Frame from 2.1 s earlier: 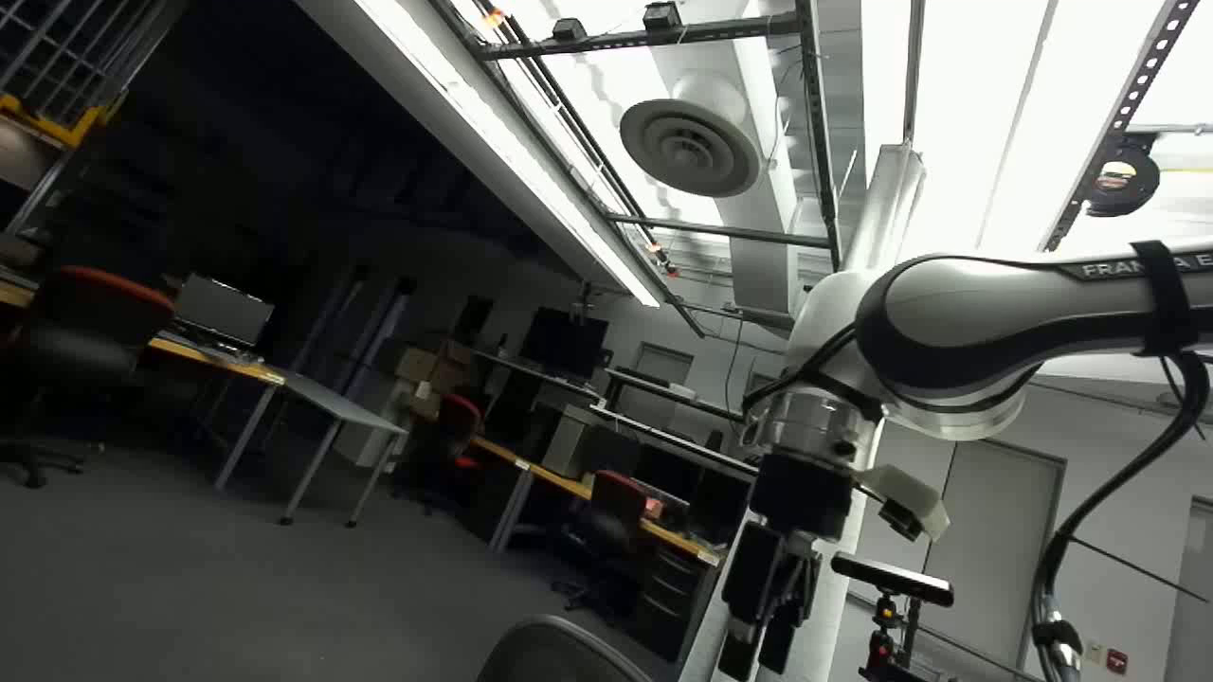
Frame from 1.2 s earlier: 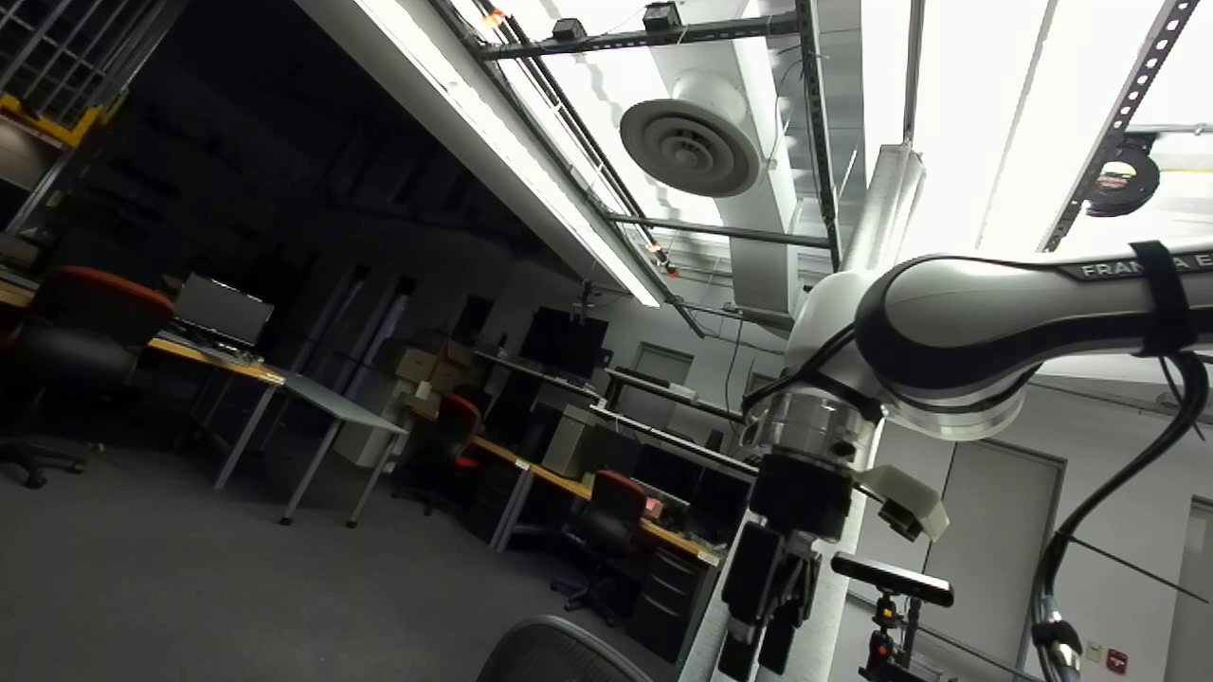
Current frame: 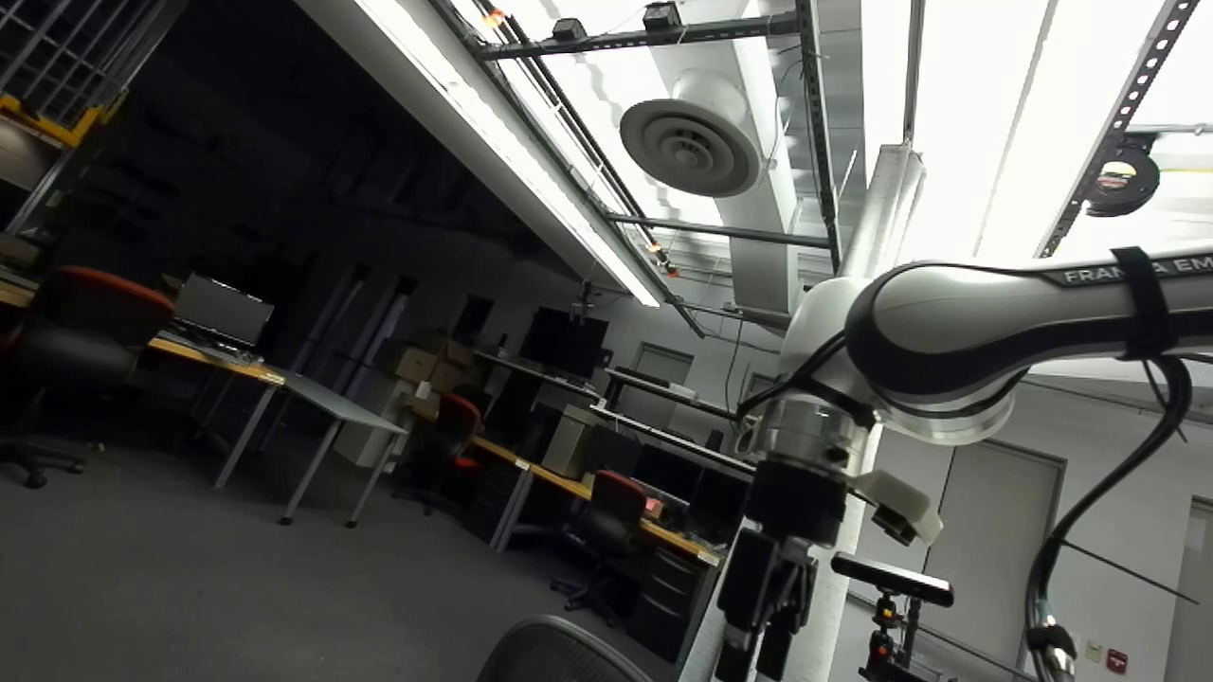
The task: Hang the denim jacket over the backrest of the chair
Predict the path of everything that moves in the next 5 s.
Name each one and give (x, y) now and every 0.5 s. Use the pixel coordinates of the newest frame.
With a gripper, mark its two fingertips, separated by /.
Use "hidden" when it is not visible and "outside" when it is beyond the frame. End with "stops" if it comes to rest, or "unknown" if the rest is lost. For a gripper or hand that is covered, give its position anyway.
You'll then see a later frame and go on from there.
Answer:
gripper: (768, 672)/(732, 680) (737, 659)/(695, 665) (673, 622)/(623, 621) (667, 617)/(616, 612) (630, 627)/(575, 623) (577, 642)/(519, 640) (557, 637)/(498, 635) (543, 664)/(481, 667) outside outside outside

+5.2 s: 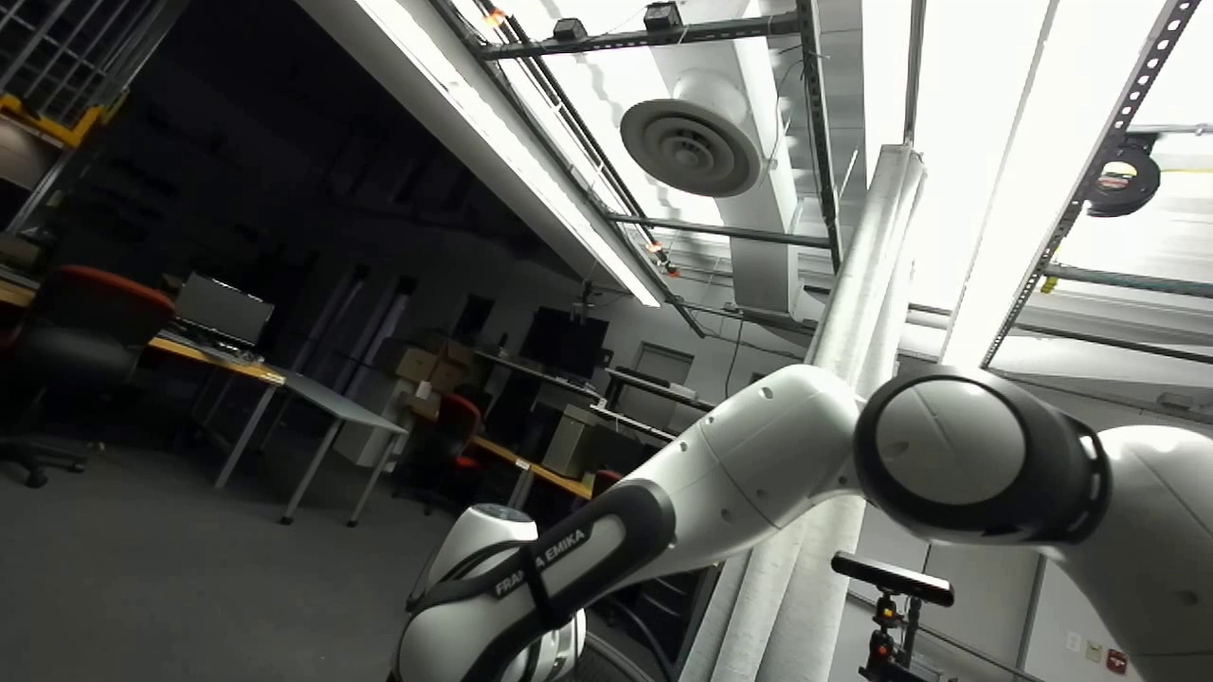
gripper: outside outside outside outside outside outside outside outside outside (334, 668)/(333, 669) (384, 655)/(382, 655)

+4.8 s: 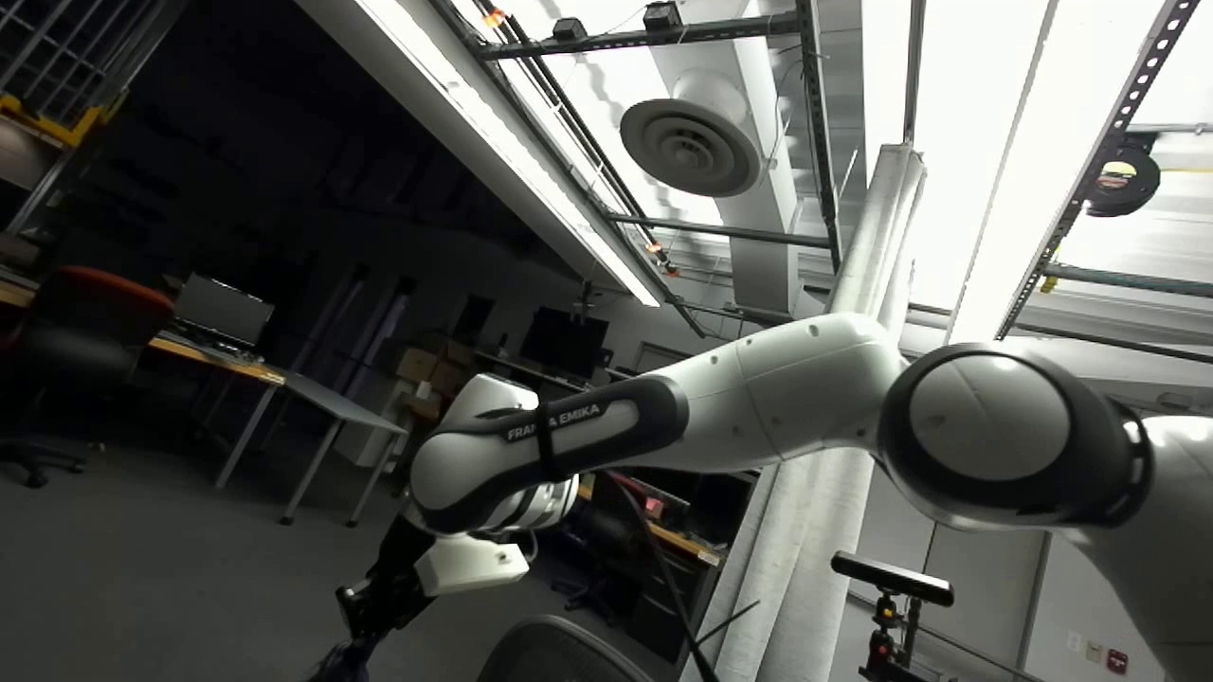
blue denim jacket: (339, 671) (400, 656) (470, 621) (520, 601) (557, 572) (620, 560) (644, 574) (657, 596) (671, 618) (677, 621) (610, 661)
gripper: (356, 660)/(355, 660) (437, 631)/(435, 631) (535, 539)/(534, 539) (610, 476)/(610, 476) (663, 403)/(663, 403) (719, 374)/(718, 374) (763, 416)/(763, 415) (757, 497)/(756, 497) (768, 506)/(768, 506) (797, 501)/(796, 501) (820, 490)/(801, 478)

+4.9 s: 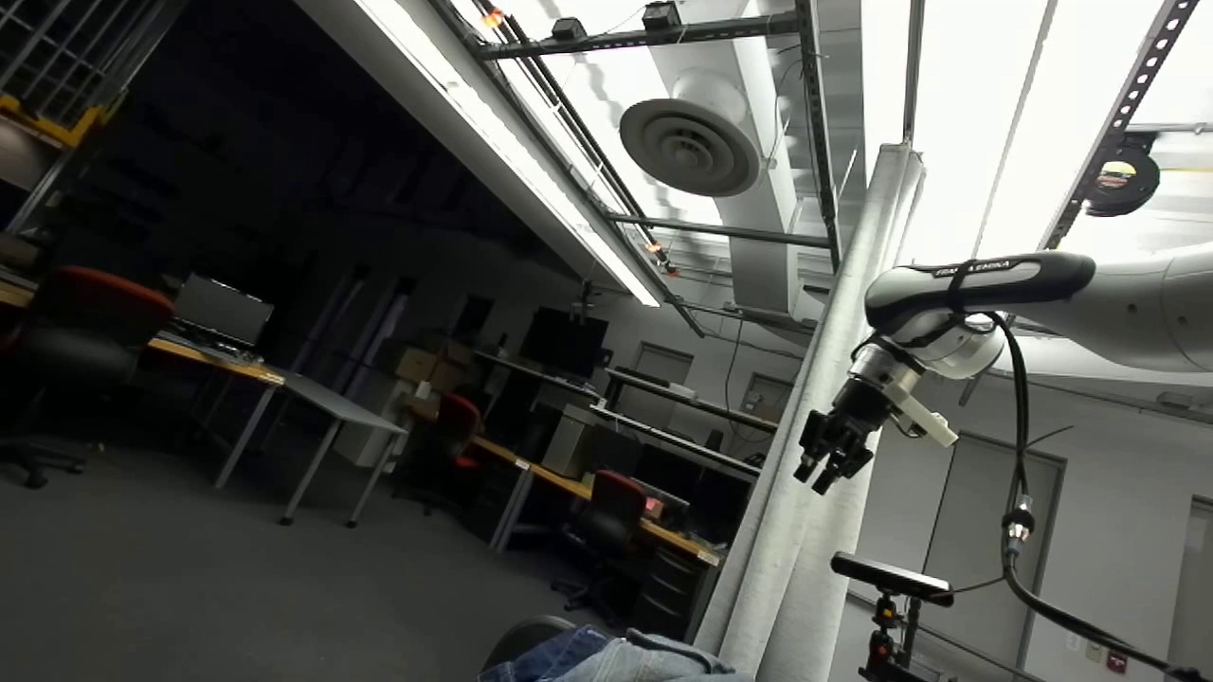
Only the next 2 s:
gripper: (819, 492)/(802, 482) (818, 479)/(785, 459) (761, 469)/(731, 459) (723, 512)/(696, 511) (749, 566)/(727, 573)

